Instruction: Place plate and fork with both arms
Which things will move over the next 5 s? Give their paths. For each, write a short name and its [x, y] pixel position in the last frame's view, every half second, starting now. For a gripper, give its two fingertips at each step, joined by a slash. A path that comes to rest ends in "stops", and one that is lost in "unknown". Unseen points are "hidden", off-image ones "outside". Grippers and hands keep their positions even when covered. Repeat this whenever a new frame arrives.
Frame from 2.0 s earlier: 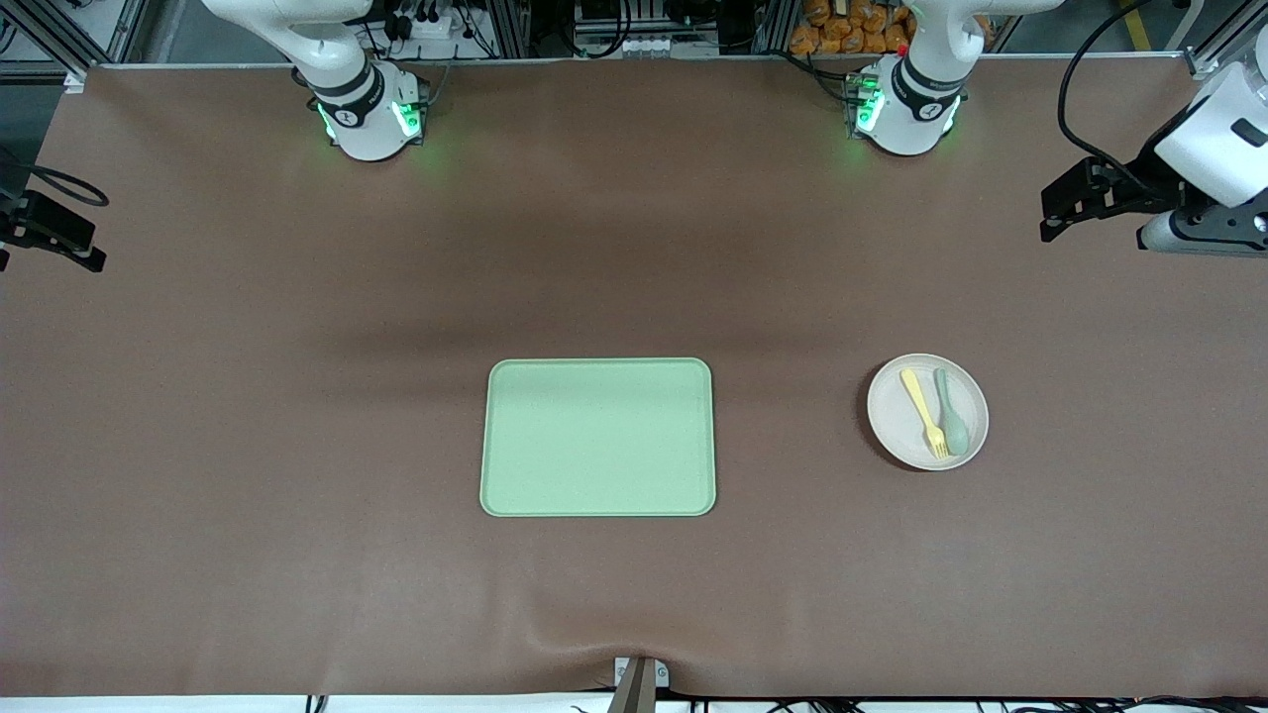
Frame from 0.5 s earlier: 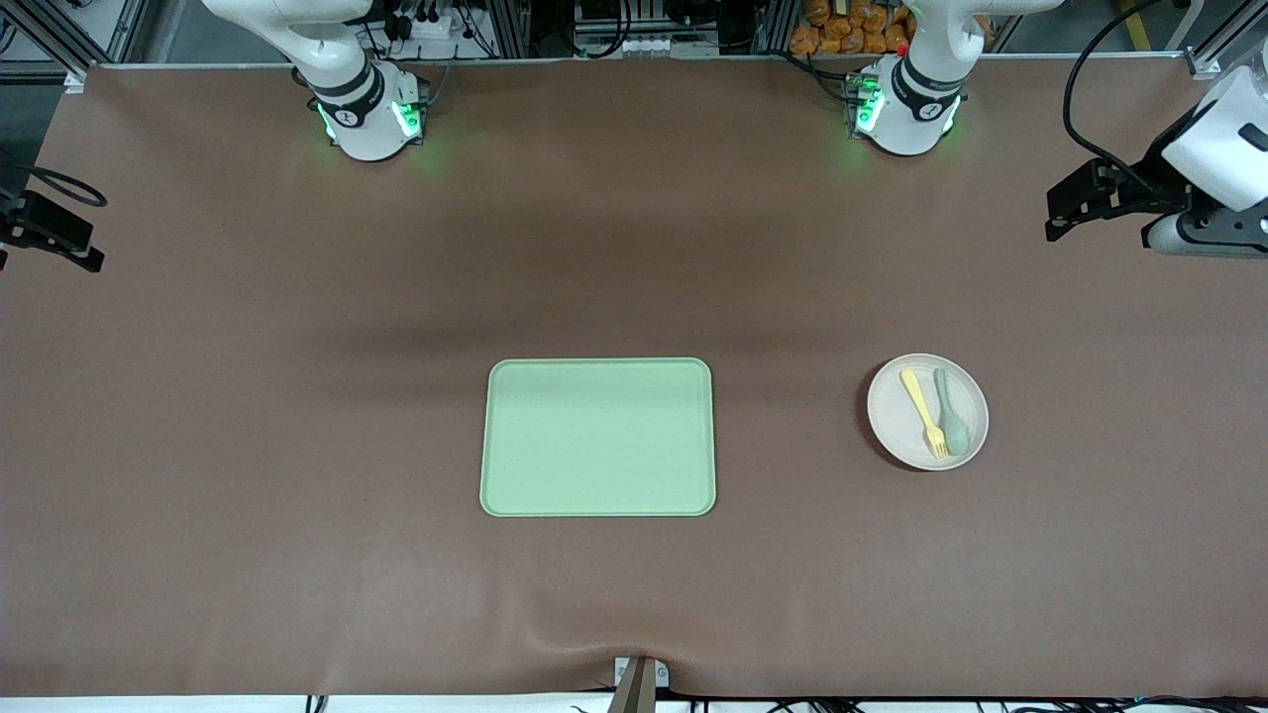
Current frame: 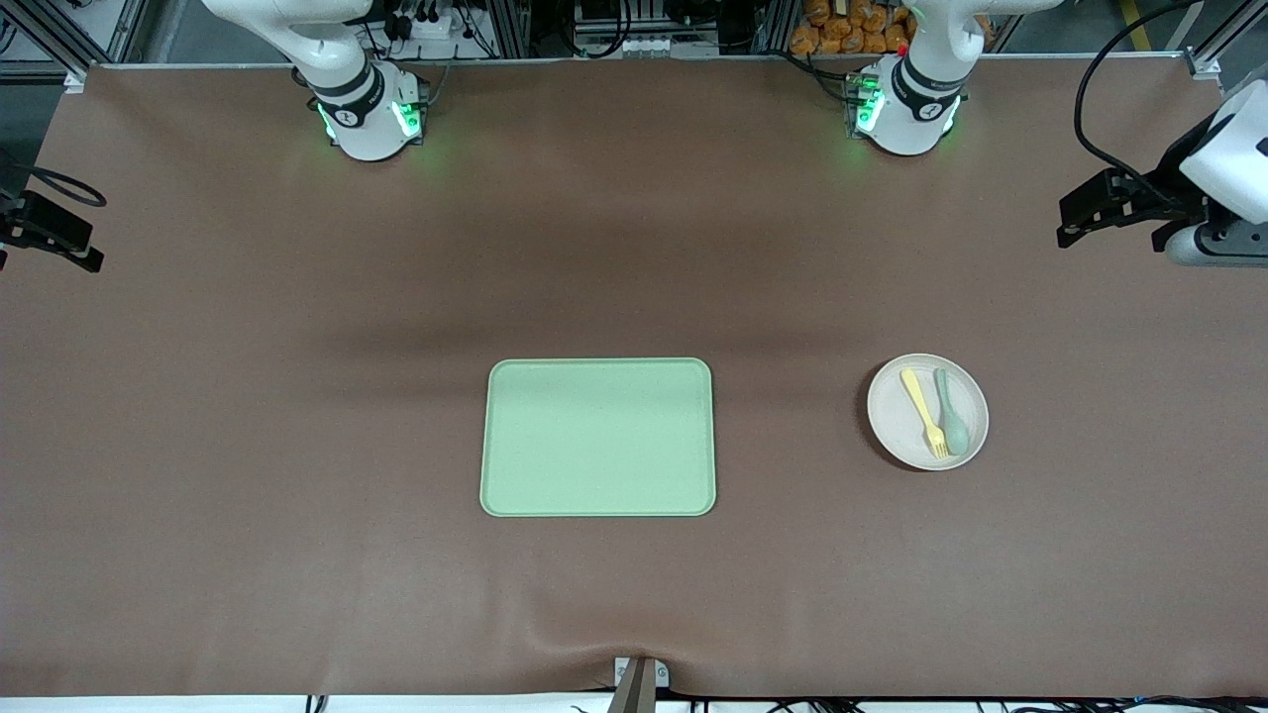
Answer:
robot's left gripper: [1063, 241]/[1149, 244] [1062, 255]/[1146, 257] [1090, 309]/[1169, 303] [1096, 341]/[1175, 333] [1116, 393]/[1182, 380] [1079, 404]/[1142, 393] [1026, 400]/[1080, 390] [996, 404]/[1046, 395] [973, 399]/[1021, 392] [968, 409]/[1017, 407] [960, 414]/[1007, 412]

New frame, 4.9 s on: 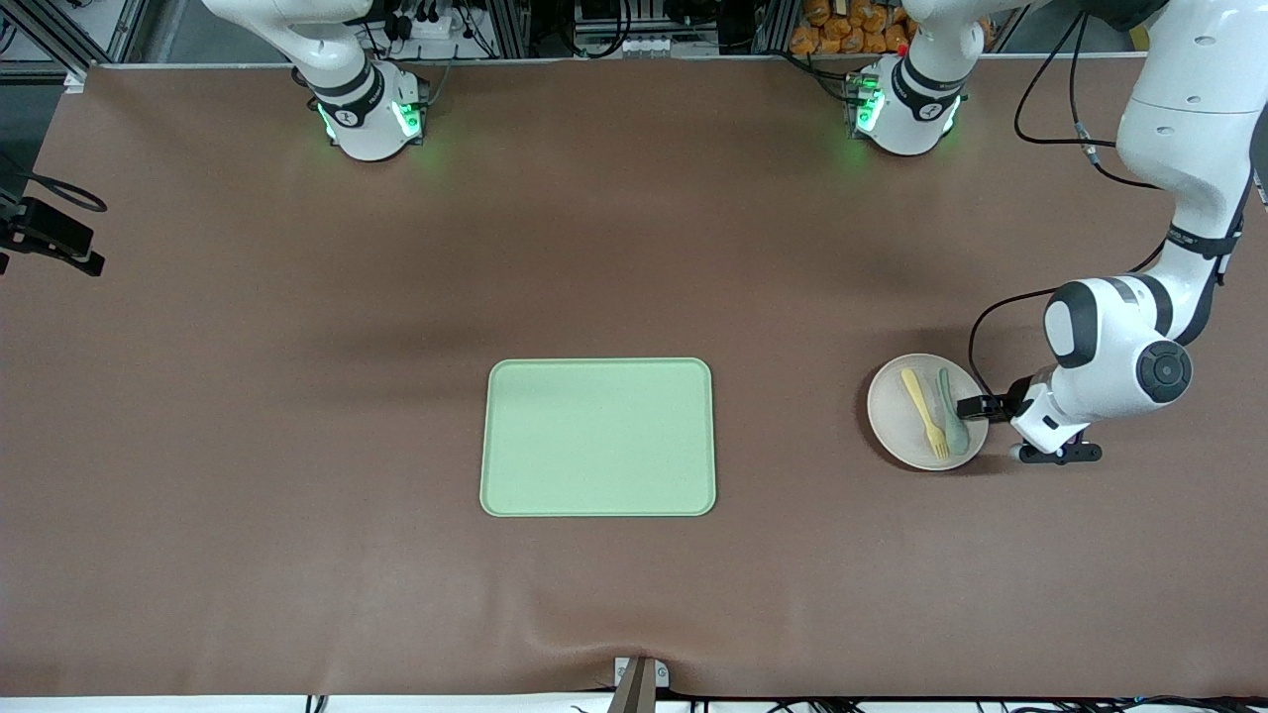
round beige plate: [927, 412] [937, 415] [928, 427] [910, 446] [872, 471] [776, 471] [678, 468] [647, 466] [623, 447] [613, 435] [611, 432]
yellow fork: [923, 414] [935, 417] [926, 429] [906, 449] [866, 475] [771, 474] [674, 470] [643, 469] [620, 451] [610, 439] [607, 435]
pale green spoon: [951, 414] [963, 417] [957, 428] [939, 445] [902, 469] [806, 469] [708, 466] [677, 465] [654, 450] [644, 439] [639, 436]
robot's left gripper: [960, 414]/[1008, 412] [970, 418]/[994, 417] [975, 426]/[982, 426] [963, 443]/[963, 443] [921, 468]/[921, 468] [786, 467]/[786, 467] [705, 470]/[705, 470] [690, 469]/[690, 469] [666, 453]/[666, 453] [659, 445]/[659, 445] [653, 440]/[658, 441]

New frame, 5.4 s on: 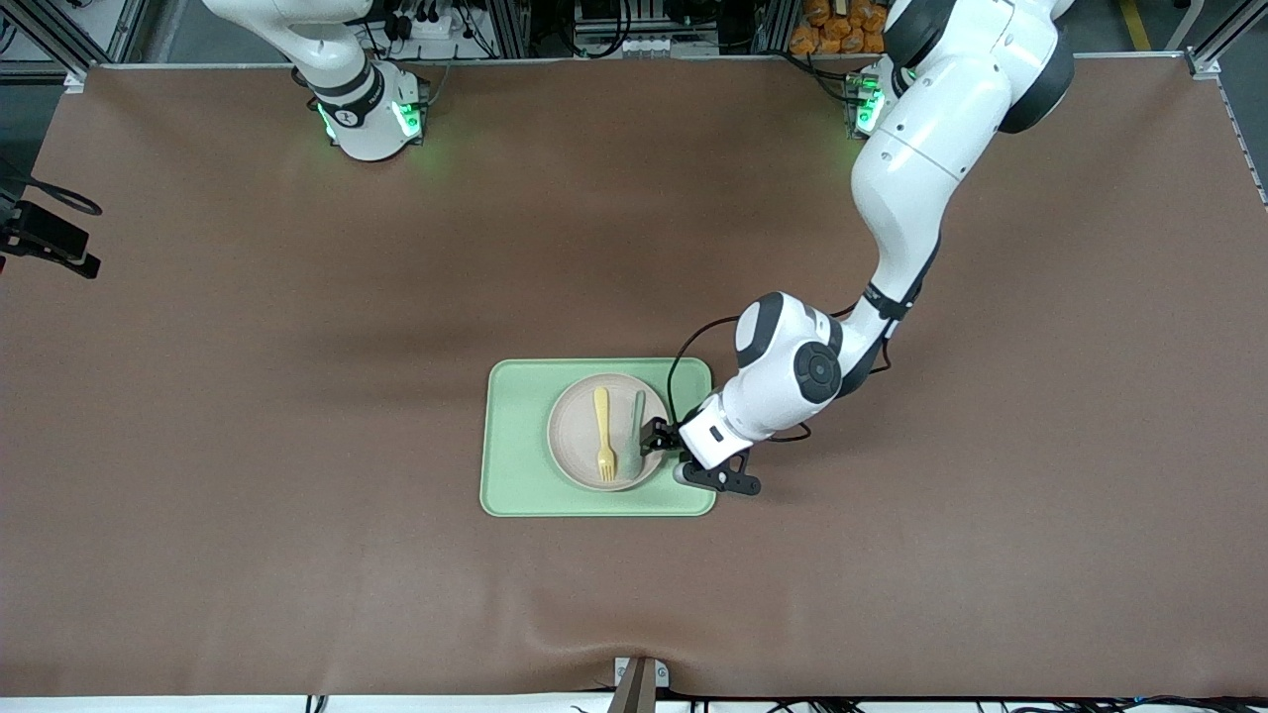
robot's left gripper: [640, 450]/[675, 458] [695, 469]/[746, 478] [807, 469]/[865, 475] [900, 409]/[963, 414] [957, 339]/[1031, 341] [995, 260]/[1076, 259] [1026, 236]/[1112, 242] [1035, 238]/[1122, 243] [1039, 239]/[1127, 242] [1049, 245]/[1135, 246] [1053, 248]/[1139, 248]
robot's right gripper: [3, 268]/[92, 270] [49, 286]/[133, 282] [160, 332]/[226, 321] [224, 393]/[288, 374] [348, 418]/[411, 404] [459, 427]/[517, 418] [533, 443]/[579, 436] [564, 437]/[602, 429] [574, 430]/[604, 423] [586, 421]/[613, 415] [586, 419]/[614, 412]

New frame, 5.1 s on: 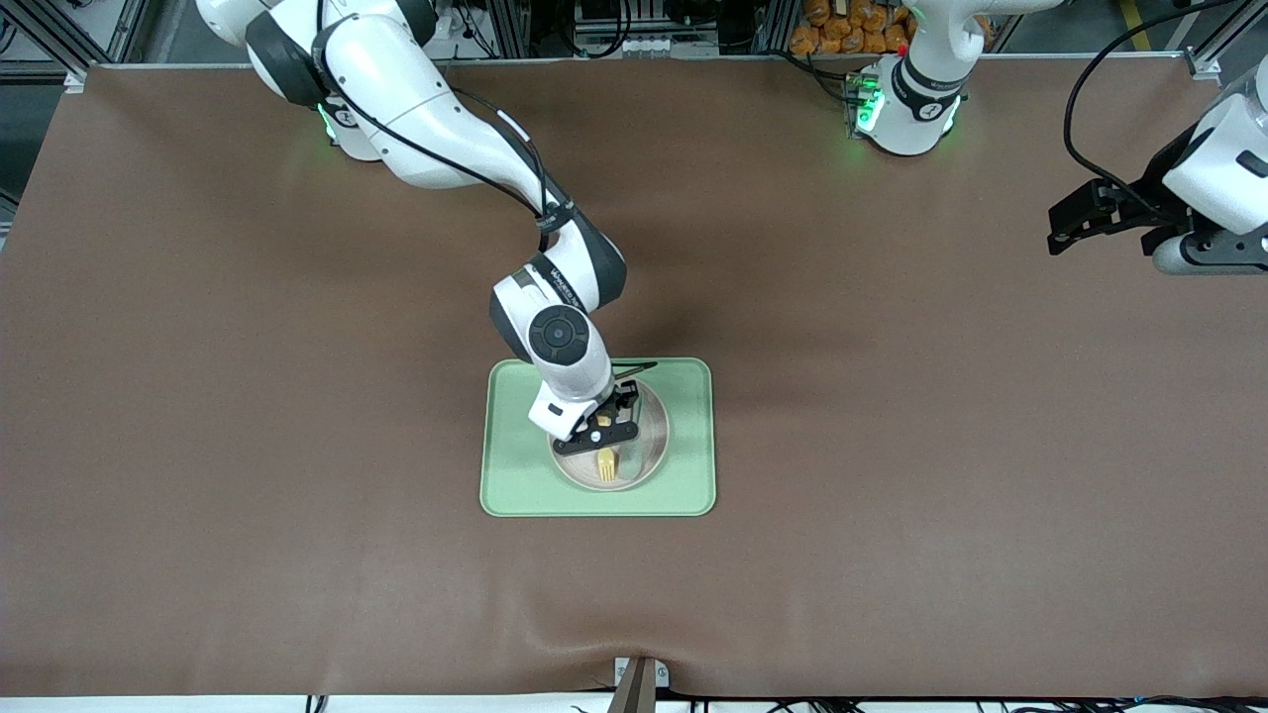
yellow fork: [604, 434] [606, 434] [608, 435] [606, 434] [599, 432] [552, 449] [529, 454] [526, 449] [526, 442] stops
robot's right gripper: [587, 418]/[613, 412] [591, 416]/[613, 410] [596, 416]/[608, 413] [590, 416]/[602, 414] [588, 408]/[600, 406] [537, 426]/[550, 426] [522, 426]/[535, 425] [507, 425]/[520, 424] [511, 418]/[524, 417] [505, 417]/[540, 414] [454, 430]/[511, 429]

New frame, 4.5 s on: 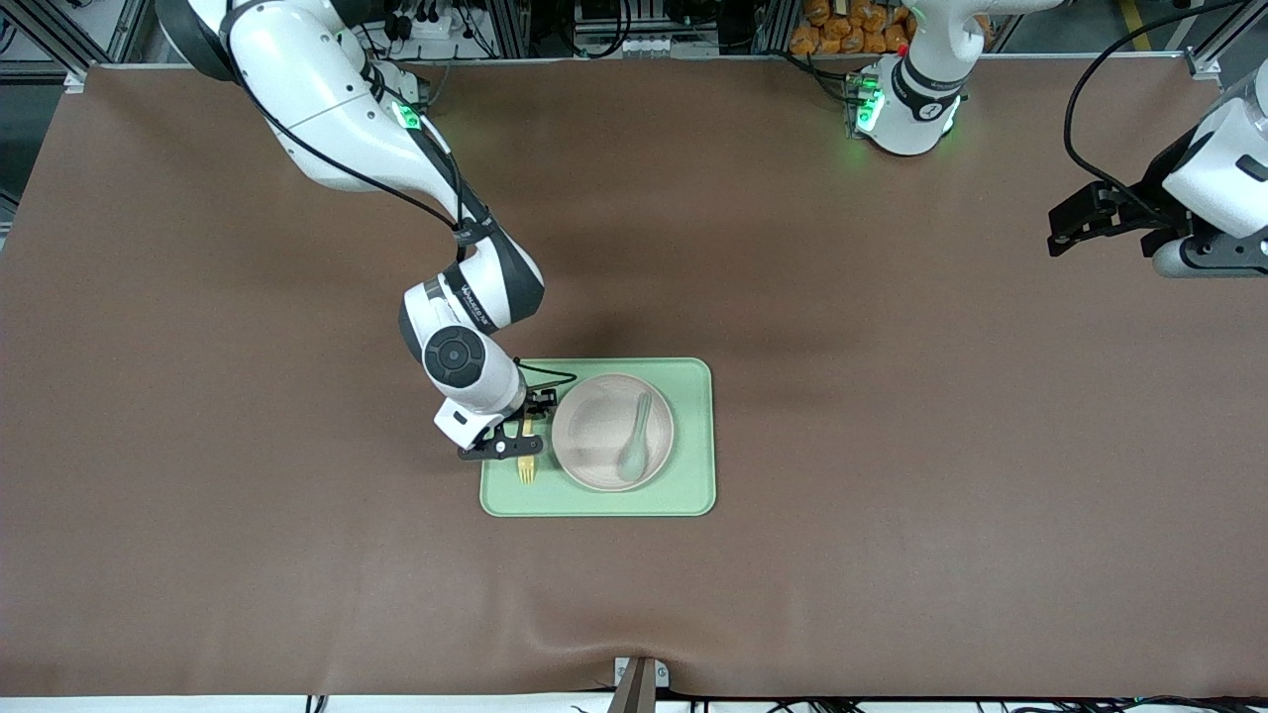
robot's right gripper: [506, 416]/[539, 413] [460, 430]/[516, 428] [368, 436]/[431, 441] [268, 412]/[336, 416] [132, 353]/[213, 364] [58, 285]/[142, 293] [88, 261]/[169, 266] [60, 278]/[144, 286] [48, 273]/[132, 283] stops

